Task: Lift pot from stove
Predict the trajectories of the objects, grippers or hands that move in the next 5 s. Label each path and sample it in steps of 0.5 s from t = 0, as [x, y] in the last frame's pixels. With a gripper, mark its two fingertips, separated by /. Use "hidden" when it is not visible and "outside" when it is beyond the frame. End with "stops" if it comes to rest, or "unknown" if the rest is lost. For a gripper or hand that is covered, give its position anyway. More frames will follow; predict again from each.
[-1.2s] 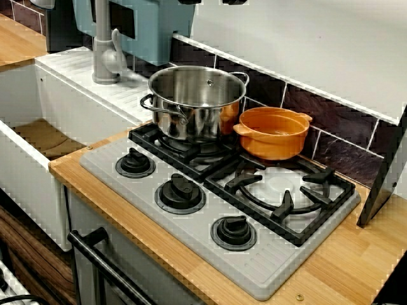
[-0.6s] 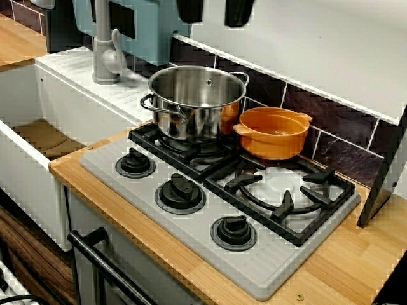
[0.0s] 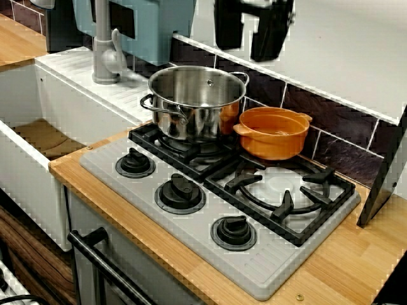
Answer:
orange pot: [273, 133] [273, 133] [273, 133] [273, 133] [273, 133] [273, 134] [271, 135] [260, 127] [247, 122] [235, 112] [224, 87]
stainless steel pot: [196, 104] [196, 104] [196, 104] [196, 104] [196, 104] [196, 104] [196, 104] [189, 102] [181, 100] [176, 98] [176, 98]
black robot gripper: [228, 48]/[264, 60] [247, 80]/[275, 97] [261, 97]/[285, 115] [270, 115]/[292, 134] [267, 123]/[291, 141] [264, 131]/[287, 149] [264, 142]/[283, 162] [266, 147]/[276, 157] [258, 137]/[268, 147] [250, 123]/[260, 133] [240, 99]/[251, 110]

